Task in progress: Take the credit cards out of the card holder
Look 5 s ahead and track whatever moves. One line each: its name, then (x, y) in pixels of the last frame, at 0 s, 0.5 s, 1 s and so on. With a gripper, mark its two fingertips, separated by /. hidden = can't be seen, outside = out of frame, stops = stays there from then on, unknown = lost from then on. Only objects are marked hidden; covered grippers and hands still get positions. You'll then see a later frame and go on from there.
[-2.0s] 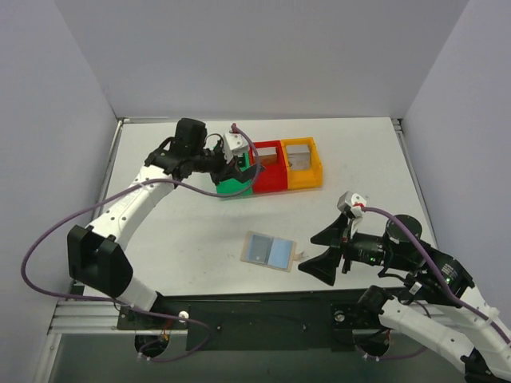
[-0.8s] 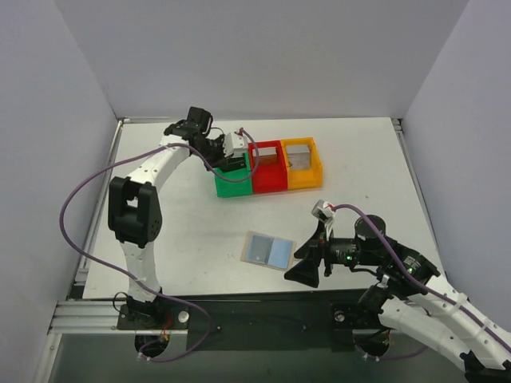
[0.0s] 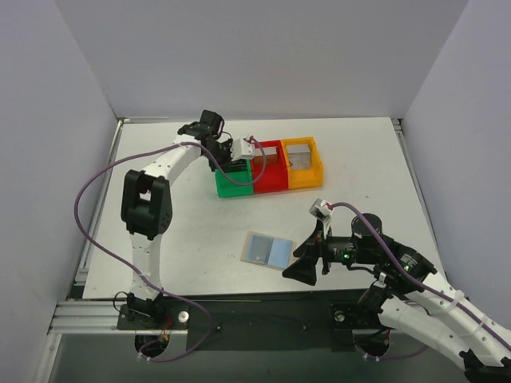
black credit card: (235, 166) (235, 166) (235, 166) (235, 165) (234, 163) (234, 161) (234, 160) (232, 157) stops
robot's left gripper: (228, 169)/(228, 169) (228, 168)/(228, 168) (228, 167)/(228, 167) (228, 166)/(228, 166) (228, 164)/(228, 165) (228, 160)/(228, 162) (226, 157)/(227, 159) (227, 154)/(228, 157) (227, 150)/(228, 154) (226, 142)/(228, 146) (220, 108)/(232, 121)

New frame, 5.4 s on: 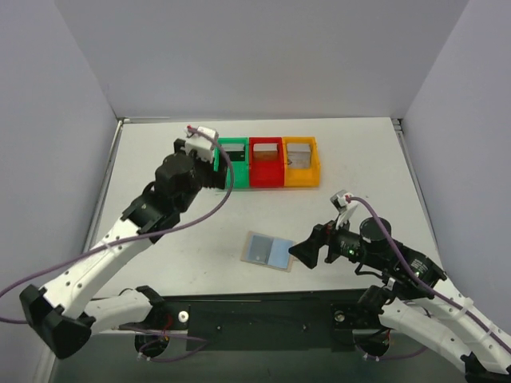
robot's left gripper: (201, 154)/(227, 162) (197, 224)/(221, 228) (197, 244)/(218, 241) (198, 253)/(213, 247) (199, 259)/(215, 253) (196, 255)/(211, 250) (197, 256)/(212, 251) (197, 258)/(212, 252) (199, 260)/(214, 255) (200, 261)/(215, 256) (202, 262)/(218, 256)
robot's right gripper: (289, 249)/(310, 236) (299, 247)/(326, 245) (303, 246)/(333, 246) (277, 254)/(306, 244) (244, 256)/(261, 249) (248, 257)/(257, 253) (254, 256)/(258, 254) (252, 256)/(263, 252) (251, 257)/(263, 253) (255, 255)/(260, 254) (263, 257)/(265, 257)

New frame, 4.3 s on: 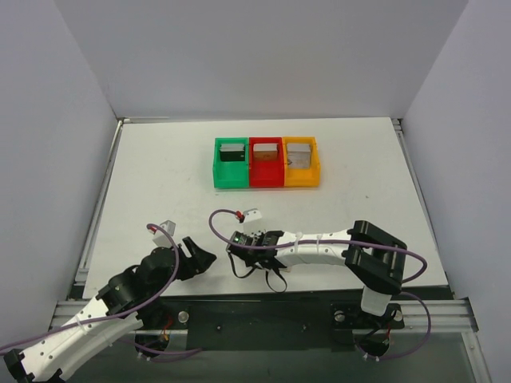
robot's left gripper: (199, 261)/(215, 256) (202, 261)/(217, 256) (203, 262)/(218, 256) (203, 262)/(218, 257) (204, 263)/(219, 257) (205, 264)/(220, 259) (207, 264)/(222, 258) (209, 264)/(224, 258) (217, 265)/(229, 260) (238, 257)/(250, 254) (253, 254)/(266, 251)
robot's right gripper: (253, 256)/(260, 254) (261, 256)/(263, 256) (256, 259)/(268, 255) (252, 258)/(265, 254) (257, 256)/(260, 255) (268, 258)/(269, 258) (279, 257)/(281, 257) (291, 256)/(303, 256) (274, 251)/(279, 250) (287, 263)/(292, 262) (287, 262)/(295, 262)

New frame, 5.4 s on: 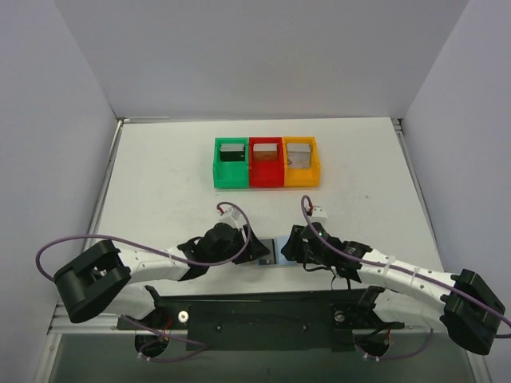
robot's right gripper: (283, 250)/(291, 251) (279, 249)/(288, 250) (276, 249)/(284, 250) (274, 247)/(282, 248) (272, 245)/(280, 247) (274, 246)/(282, 248) (274, 246)/(282, 248) (275, 246)/(281, 248) (276, 246)/(281, 248) (273, 245)/(277, 248) (271, 245)/(275, 247)

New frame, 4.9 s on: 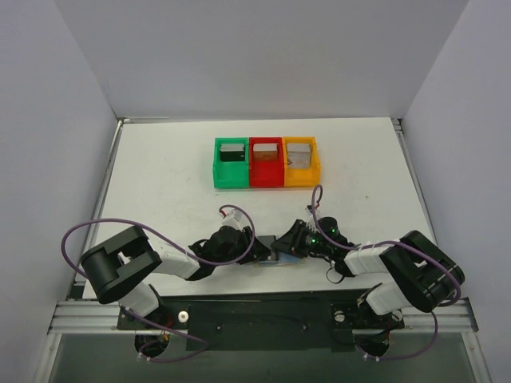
robot's left gripper: (262, 253)/(269, 251) (257, 255)/(265, 253) (254, 256)/(261, 254) (253, 256)/(258, 254) (253, 256)/(258, 254) (251, 256)/(257, 255) (251, 256)/(256, 255) (251, 256)/(256, 254) (250, 256)/(255, 254) (251, 255)/(255, 254) (255, 253)/(257, 253)

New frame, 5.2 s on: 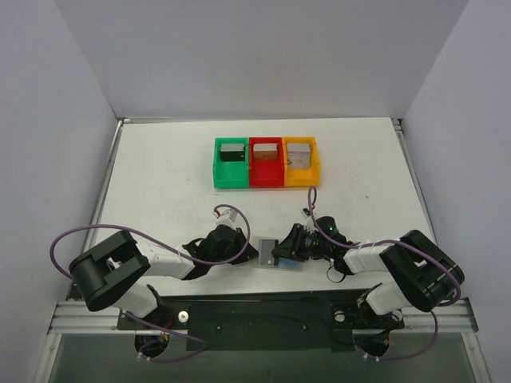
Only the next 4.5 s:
black credit card: (270, 252) (270, 252) (269, 250) (269, 249) (271, 250) (272, 251) (272, 251) (273, 251) (276, 251) (283, 254)
robot's right gripper: (272, 252)/(276, 253) (272, 250)/(276, 251) (272, 248)/(274, 249) (273, 249)/(274, 249) (275, 249)/(276, 250) (276, 251)/(277, 251) (276, 251)/(277, 252) (278, 251)/(279, 251) (281, 251)/(282, 251) (288, 254)/(289, 254)

